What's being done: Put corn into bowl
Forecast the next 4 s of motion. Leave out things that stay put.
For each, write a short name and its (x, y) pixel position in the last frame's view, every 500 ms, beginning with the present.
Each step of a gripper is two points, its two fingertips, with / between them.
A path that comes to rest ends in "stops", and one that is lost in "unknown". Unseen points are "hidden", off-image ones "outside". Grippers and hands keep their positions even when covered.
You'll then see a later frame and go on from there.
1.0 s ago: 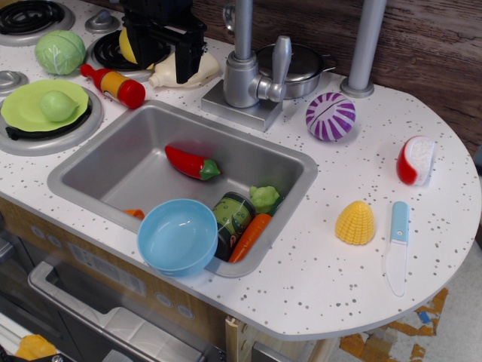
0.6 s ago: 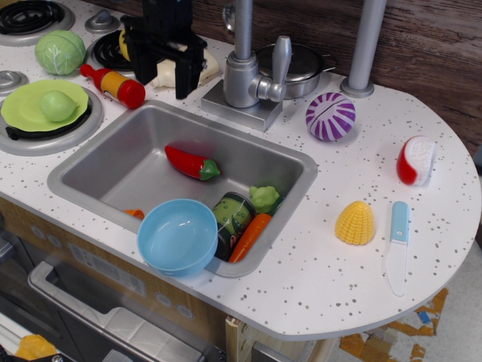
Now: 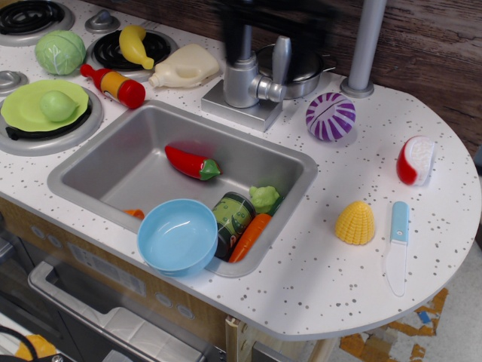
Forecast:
yellow toy corn: (355, 223) (355, 223) (355, 223) (355, 223) (356, 223) (333, 217) (254, 182) (185, 203) (169, 212)
black robot gripper: (232, 64)/(290, 81) (292, 129)/(350, 149) (352, 195)/(410, 216) (343, 208)/(396, 230) (330, 220)/(379, 243) (310, 221)/(350, 240) (230, 185)/(272, 204) (162, 209)/(203, 226) (146, 218)/(187, 235)

